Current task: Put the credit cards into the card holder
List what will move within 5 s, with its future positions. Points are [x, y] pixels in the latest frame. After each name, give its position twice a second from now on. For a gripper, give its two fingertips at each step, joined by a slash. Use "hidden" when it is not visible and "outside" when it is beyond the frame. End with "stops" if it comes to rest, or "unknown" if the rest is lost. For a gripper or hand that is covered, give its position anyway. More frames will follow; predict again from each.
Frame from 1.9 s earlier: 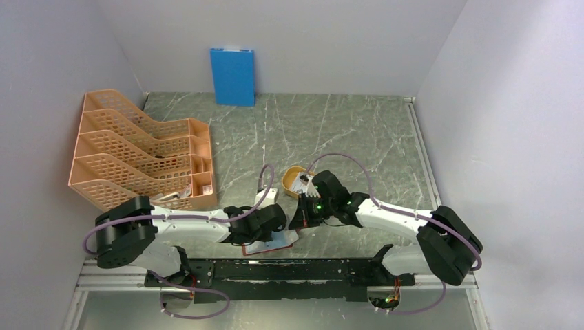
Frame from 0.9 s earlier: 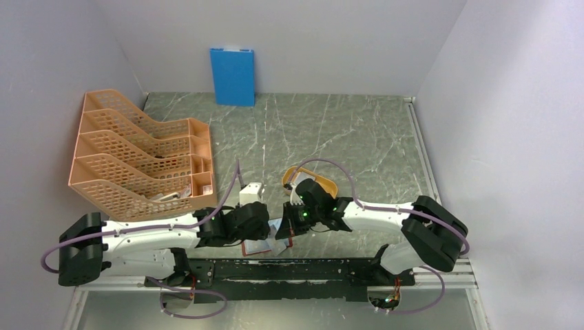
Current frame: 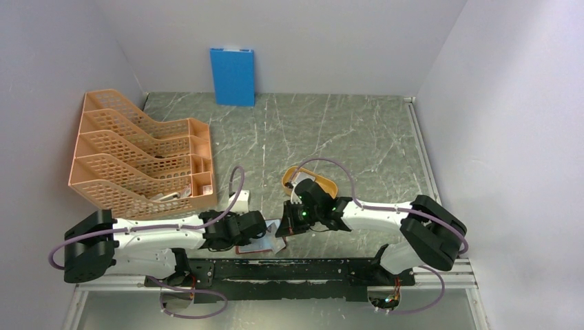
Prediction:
silver credit card: [276, 239] [272, 238] [269, 238] [268, 237] [268, 238] [266, 239] [265, 237] [265, 237] [263, 235] stops
robot's left gripper: [241, 234]/[246, 234] [232, 234]/[240, 234] [226, 238]/[232, 238] [226, 239]/[231, 238] [228, 238]/[232, 237] [231, 237]/[233, 237] [232, 237]/[235, 236] [234, 236]/[236, 236] stops
robot's right gripper: [276, 235]/[276, 235] [273, 234]/[273, 234] [270, 235]/[270, 235] [269, 233]/[269, 233] [270, 234]/[271, 234] [269, 235]/[269, 235] [266, 232]/[266, 232] stops

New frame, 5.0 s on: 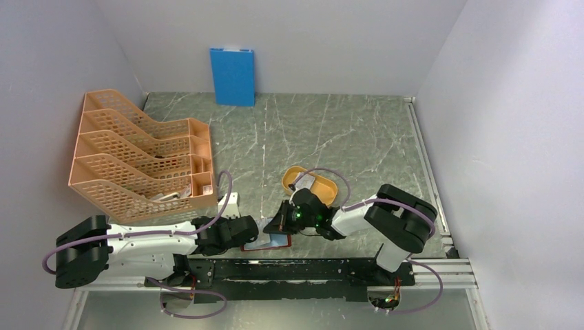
robot's left gripper: [238, 235]/[239, 235] [242, 235]/[242, 235] [245, 235]/[246, 235] [245, 235]/[245, 235] [245, 237]/[245, 237] [244, 238]/[245, 237] [244, 238]/[245, 238] [244, 238]/[245, 238] [233, 228]/[243, 227] [235, 220]/[248, 220] [238, 221]/[251, 221]
robot's right gripper: [265, 230]/[265, 230] [263, 231]/[270, 233] [260, 232]/[269, 234] [255, 233]/[267, 235] [259, 231]/[273, 231] [273, 230]/[275, 230] [273, 232]/[274, 232] [270, 233]/[271, 233] [285, 192]/[298, 193] [301, 183]/[317, 190] [302, 184]/[313, 191]

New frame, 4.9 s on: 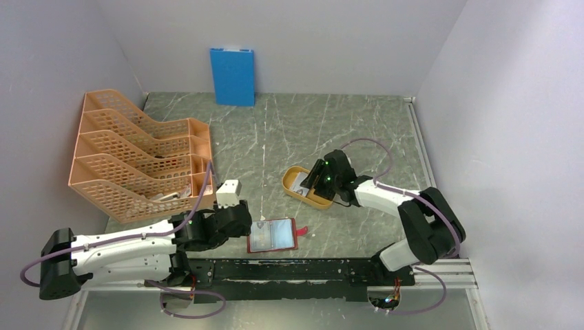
silver credit card: [301, 183] [301, 183] [302, 184] [303, 184] [302, 184] [300, 186] [301, 185] [299, 188] [296, 192] [296, 203] [301, 226]
robot's left gripper: [238, 220]/[251, 221] [239, 222]/[251, 222] [240, 222]/[252, 222] [240, 223]/[252, 223] [240, 224]/[251, 224] [240, 223]/[251, 223] [237, 222]/[248, 222] [239, 219]/[250, 218] [239, 218]/[251, 217] [257, 228]/[268, 230] [269, 230]/[280, 233]
robot's right gripper: [302, 184]/[314, 191] [305, 186]/[309, 189] [308, 187]/[312, 190] [309, 188]/[312, 190] [309, 186]/[309, 186] [307, 184]/[307, 184] [308, 182]/[308, 182] [304, 186]/[304, 186] [300, 189]/[300, 189] [306, 216]/[306, 216] [305, 231]/[305, 231]

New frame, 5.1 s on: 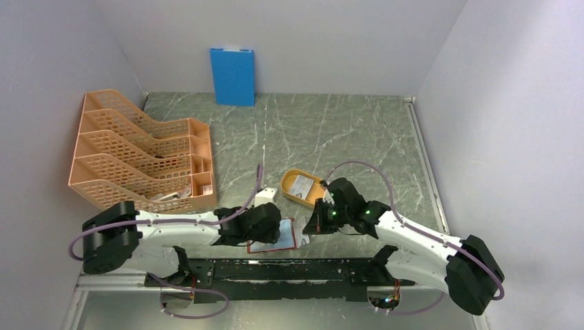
silver credit card: [302, 232] [301, 234] [301, 233] [301, 233] [302, 235] [299, 237] [294, 239] [289, 241] [282, 242] [270, 240] [261, 240]
robot's left gripper: [269, 232]/[279, 234] [270, 233]/[278, 235] [267, 232]/[277, 233] [267, 226]/[283, 230] [270, 226]/[277, 228] [270, 226]/[272, 226] [270, 226]/[271, 226] [270, 226]/[271, 226] [262, 227]/[271, 229] [248, 223]/[258, 224] [227, 232]/[239, 231]
robot's right gripper: [304, 232]/[304, 232] [303, 237]/[303, 237] [303, 233]/[303, 233] [305, 230]/[305, 230] [306, 231]/[306, 231] [297, 240]/[298, 240] [293, 237]/[293, 237] [291, 240]/[291, 240] [285, 239]/[285, 239] [273, 237]/[273, 237] [262, 239]/[262, 239]

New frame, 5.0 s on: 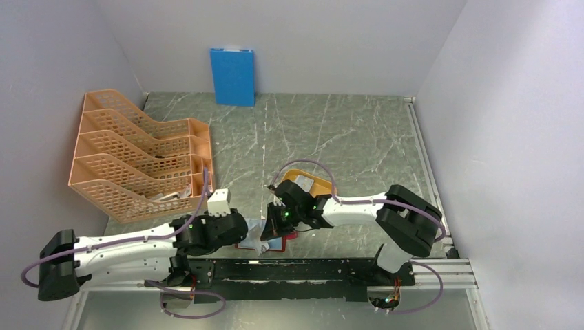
silver credit card: [260, 240] [263, 229] [279, 233] [280, 233] [280, 233] [280, 234] [278, 236] [276, 234] stops
robot's left gripper: [227, 232]/[239, 230] [227, 231]/[242, 227] [238, 235]/[251, 231] [245, 235]/[257, 232] [233, 234]/[245, 231] [232, 234]/[244, 232] [233, 234]/[244, 232] [236, 233]/[247, 231] stops
robot's right gripper: [262, 239]/[262, 239] [267, 225]/[267, 225] [282, 231]/[282, 231] [280, 233]/[280, 233] [280, 233]/[280, 233] [282, 233]/[282, 233] [281, 235]/[281, 235] [278, 233]/[278, 233] stops

